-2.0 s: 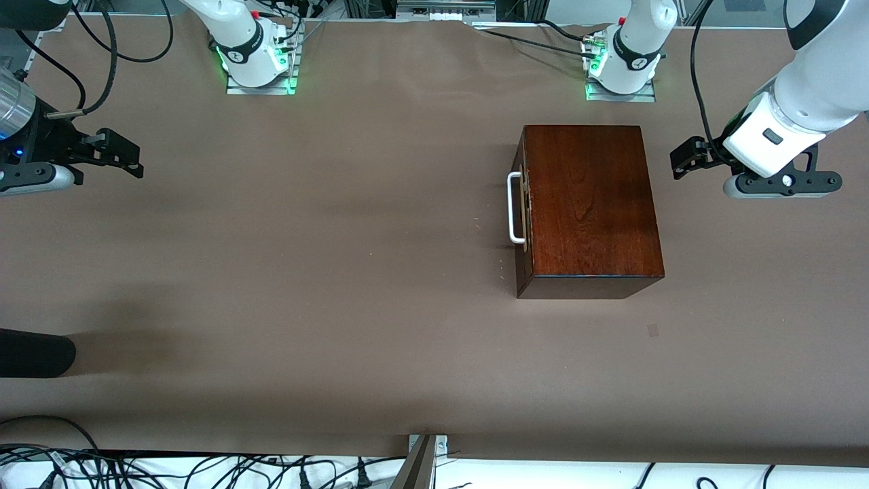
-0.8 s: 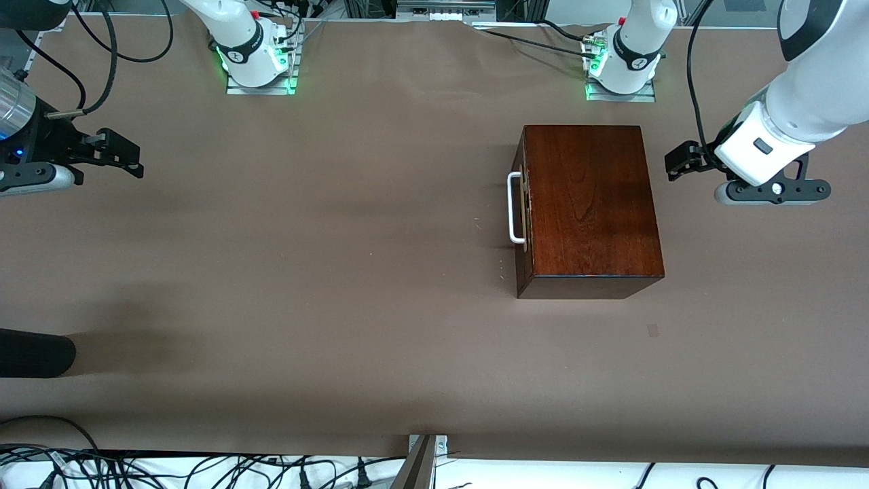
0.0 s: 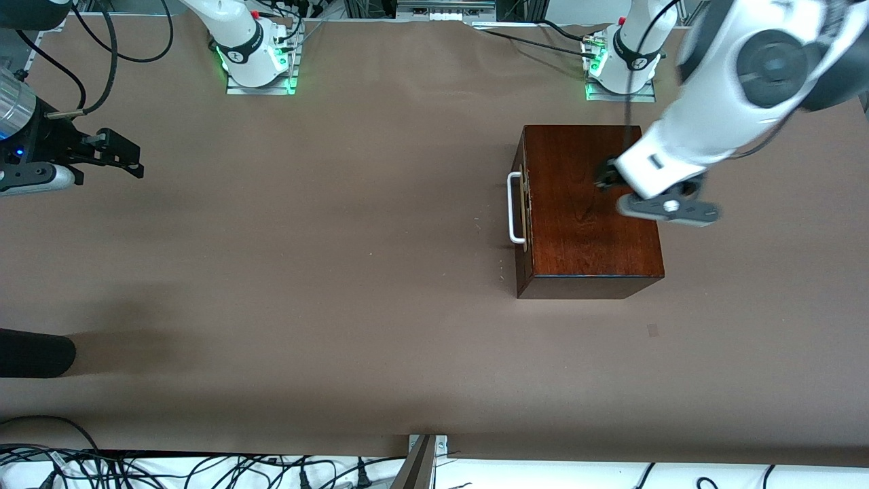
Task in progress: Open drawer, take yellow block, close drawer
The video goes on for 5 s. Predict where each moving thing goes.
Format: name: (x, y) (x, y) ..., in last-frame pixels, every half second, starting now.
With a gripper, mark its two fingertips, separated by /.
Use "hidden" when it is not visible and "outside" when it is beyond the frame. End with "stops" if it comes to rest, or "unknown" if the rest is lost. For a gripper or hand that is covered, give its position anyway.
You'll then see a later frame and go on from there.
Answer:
wooden drawer with white handle: (580, 211) (580, 211) (580, 211) (580, 211) (580, 211) (580, 211) (580, 211) (568, 211) (540, 211) (526, 211) (525, 211)
robot's left gripper: (606, 185)/(658, 192) (499, 193)/(544, 199) (478, 185)/(519, 191) (481, 189)/(521, 192) (482, 194)/(521, 197) (476, 199)/(514, 203) (475, 205)/(512, 208) (462, 205)/(499, 206) (434, 207)/(471, 206) (418, 205)/(456, 204) (449, 186)/(491, 187)

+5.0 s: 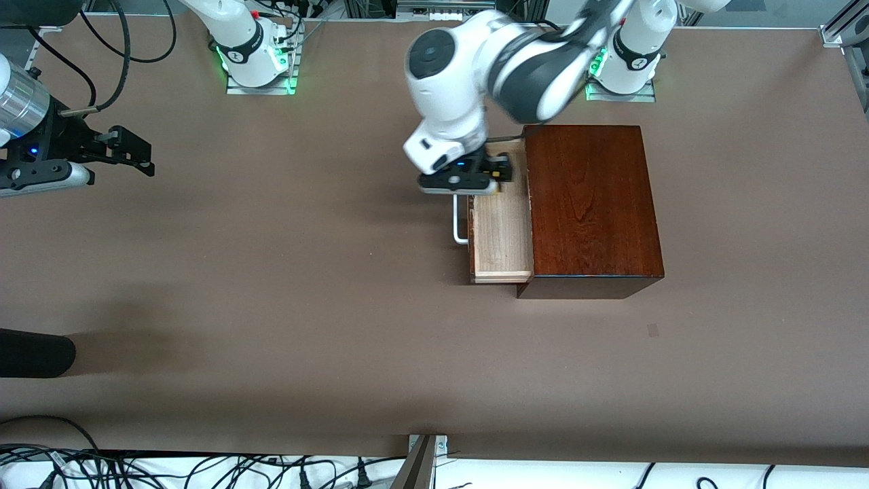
yellow block: (489, 179) (489, 179) (489, 179) (489, 179) (489, 179) (489, 179) (489, 179) (489, 179) (489, 179) (487, 177) (464, 180)
robot's left gripper: (456, 186)/(498, 187) (548, 180)/(599, 191) (662, 183)/(714, 196) (681, 187)/(736, 199) (690, 190)/(744, 193) (696, 177)/(748, 180) (701, 179)/(753, 182) (703, 185)/(755, 189) stops
robot's right gripper: (95, 179)/(150, 172) (116, 176)/(171, 165) (256, 161)/(298, 132) (410, 141)/(435, 104) (471, 156)/(483, 120) (491, 173)/(496, 140) (488, 184)/(490, 151) (489, 191)/(491, 159) (490, 195)/(490, 171) (492, 190)/(493, 171) (473, 185)/(479, 164)

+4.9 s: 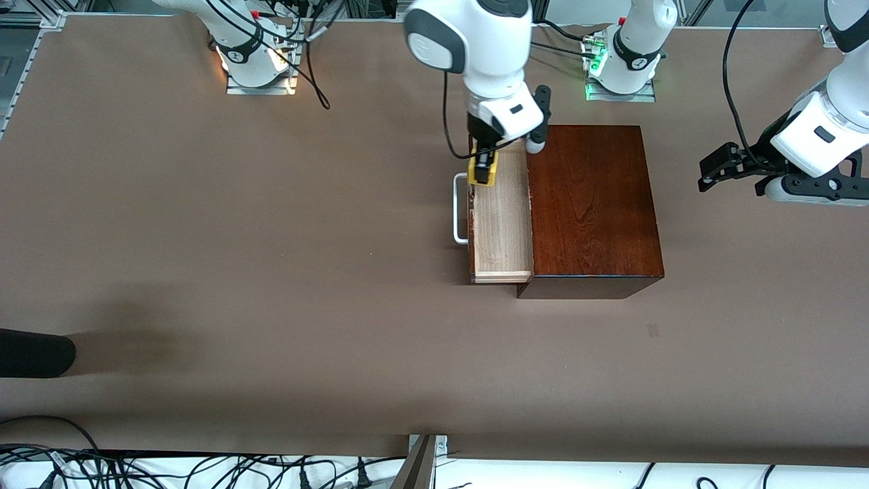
wooden drawer with white handle: (525, 211) (525, 211) (525, 211) (525, 211) (525, 211) (525, 211) (525, 211) (525, 211) (525, 211) (541, 211) (561, 211)
yellow block: (482, 170) (396, 219) (305, 238) (220, 233) (208, 228) (212, 230) (227, 238) stops
robot's left gripper: (702, 185)/(755, 189) (702, 185)/(755, 189) (703, 186)/(755, 190) (703, 186)/(756, 190) (678, 181)/(730, 188) (574, 166)/(620, 187) (478, 153)/(512, 180) (429, 164)/(446, 198) (438, 183)/(437, 218) (485, 186)/(486, 222) (505, 188)/(507, 225)
robot's right gripper: (482, 182)/(486, 161) (400, 233)/(415, 211) (278, 247)/(304, 228) (203, 238)/(230, 225) (197, 227)/(222, 223) (201, 231)/(224, 231) (219, 241)/(240, 241) (224, 244)/(244, 244) (208, 246)/(241, 246) (161, 223)/(203, 221) (112, 183)/(163, 179)

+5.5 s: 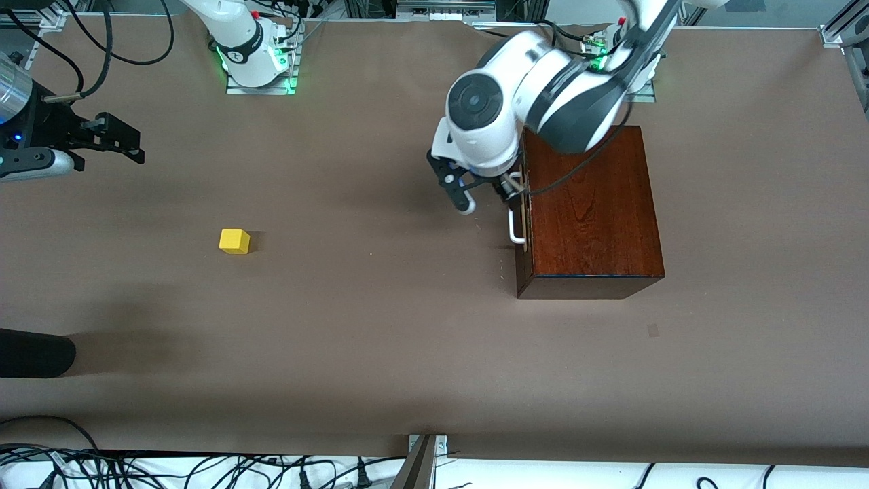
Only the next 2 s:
robot's left gripper: (488, 164)/(510, 199) (569, 194)/(618, 214) (655, 206)/(717, 210) (711, 187)/(765, 183) (702, 180)/(756, 180)

